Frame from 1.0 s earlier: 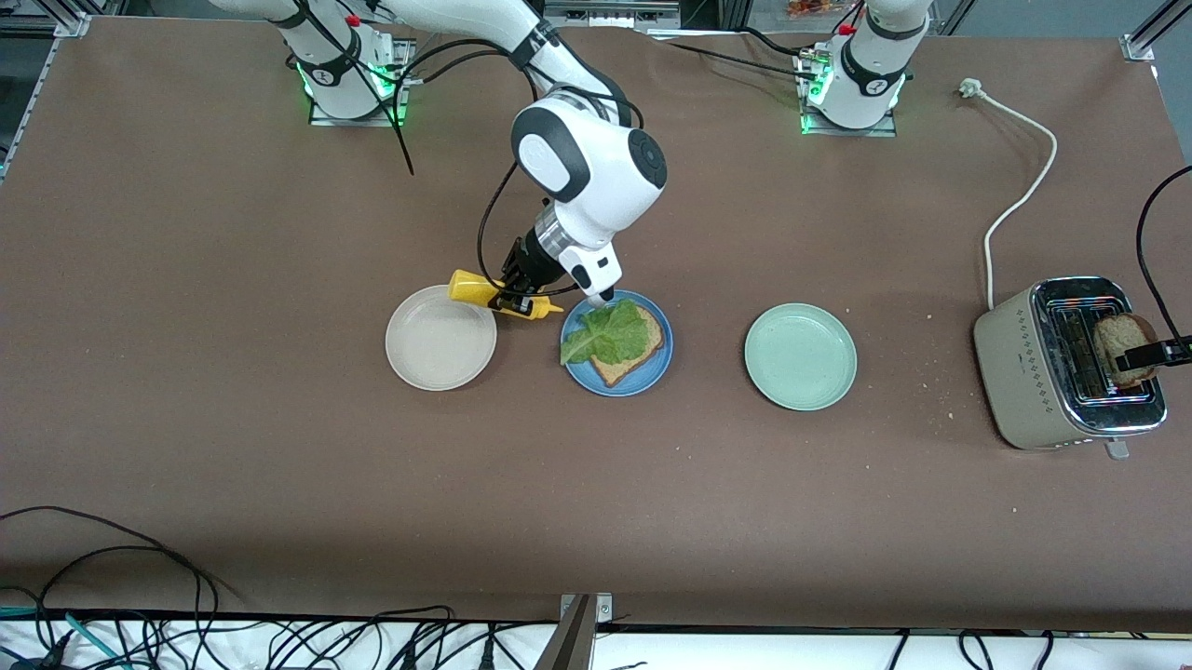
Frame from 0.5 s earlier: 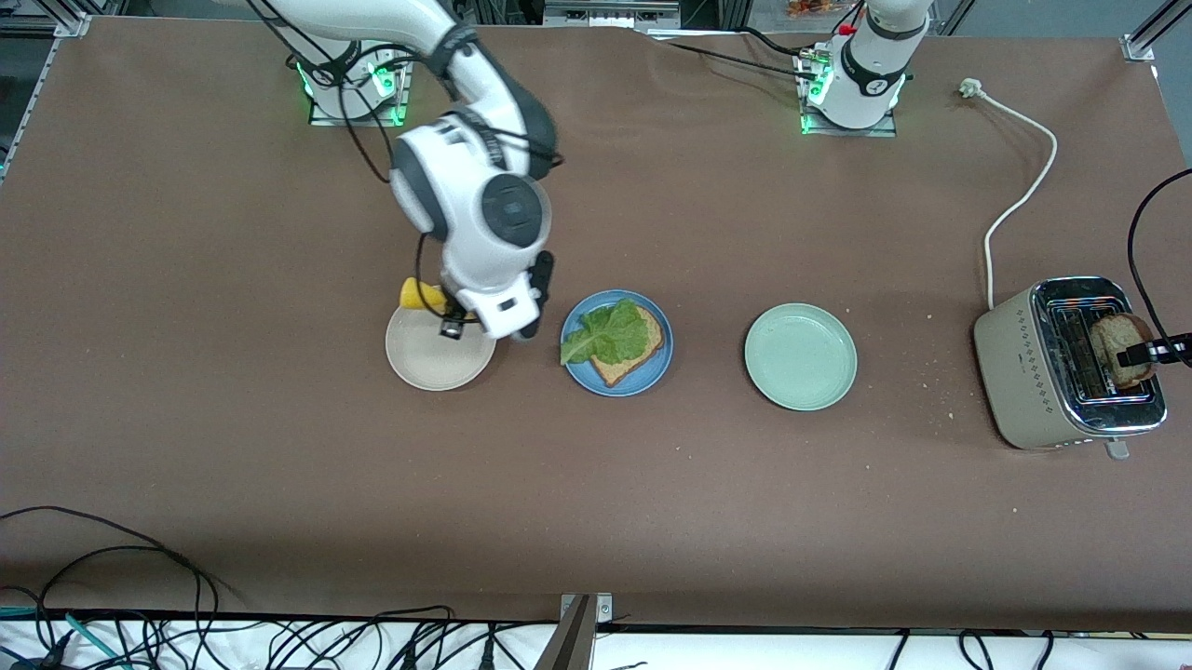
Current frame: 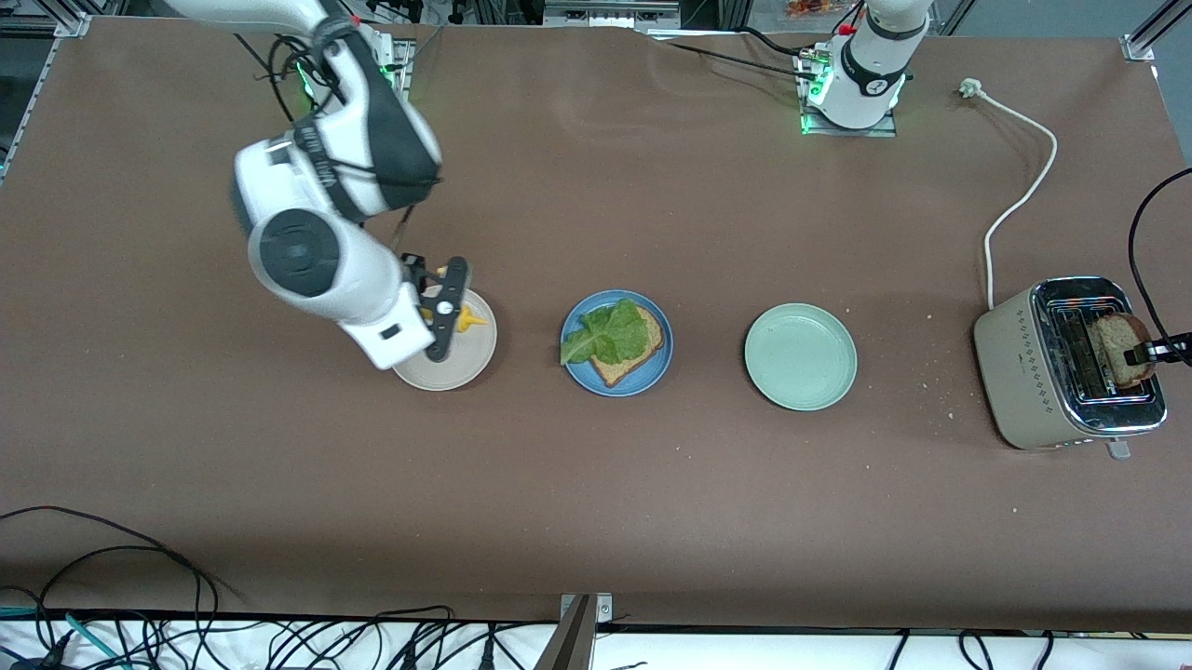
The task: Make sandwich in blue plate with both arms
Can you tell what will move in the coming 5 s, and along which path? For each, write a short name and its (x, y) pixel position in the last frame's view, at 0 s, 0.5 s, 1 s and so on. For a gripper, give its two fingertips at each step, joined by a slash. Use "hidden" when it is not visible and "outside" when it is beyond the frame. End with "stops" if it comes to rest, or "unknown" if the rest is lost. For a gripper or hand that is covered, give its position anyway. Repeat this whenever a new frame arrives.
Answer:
yellow mustard bottle: (445, 316) (359, 330) (343, 328) (332, 324) (332, 320) (345, 314) stops
toasted bread slice: (1121, 348) (1144, 336) (1041, 322) (931, 309) (809, 309) (681, 324) (615, 315) (598, 320) (599, 322) (596, 322) (603, 329)
robot's left gripper: (1131, 357)/(1139, 356) (1174, 338)/(1181, 337) (1169, 304)/(1176, 304) (991, 290)/(996, 288) (819, 319)/(823, 317) (700, 322)/(704, 321) (628, 311)/(632, 310) (613, 316)/(616, 315) (615, 319)/(618, 317) (613, 318)/(617, 316) (628, 330)/(632, 328)
robot's right gripper: (415, 318)/(416, 311) (349, 338)/(349, 331) (333, 327)/(332, 321) (340, 320)/(339, 315) (346, 328)/(345, 323) (359, 320)/(359, 313) (344, 341)/(345, 303) (285, 348)/(290, 300) (220, 348)/(230, 298) (168, 330)/(193, 292) (124, 301)/(165, 282)

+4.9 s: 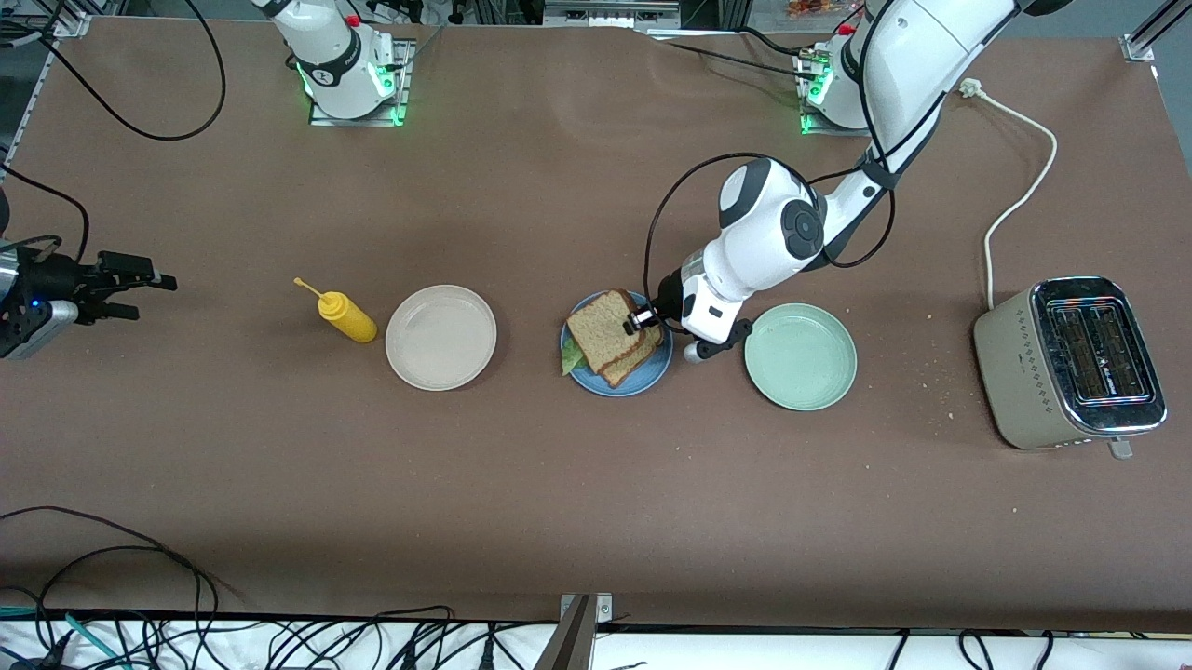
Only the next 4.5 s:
robot's left gripper: (626, 328)/(629, 327) (628, 326)/(635, 323) (630, 336)/(658, 321) (638, 346)/(674, 326) (690, 344)/(731, 324) (807, 336)/(860, 320) (950, 321)/(1013, 312) (1008, 301)/(1085, 299) stops
robot's right gripper: (136, 311)/(172, 285) (104, 264)/(161, 257) (120, 243)/(186, 250) (80, 204)/(151, 212) (73, 212)/(144, 222) (88, 215)/(160, 222) (100, 214)/(173, 220) stops

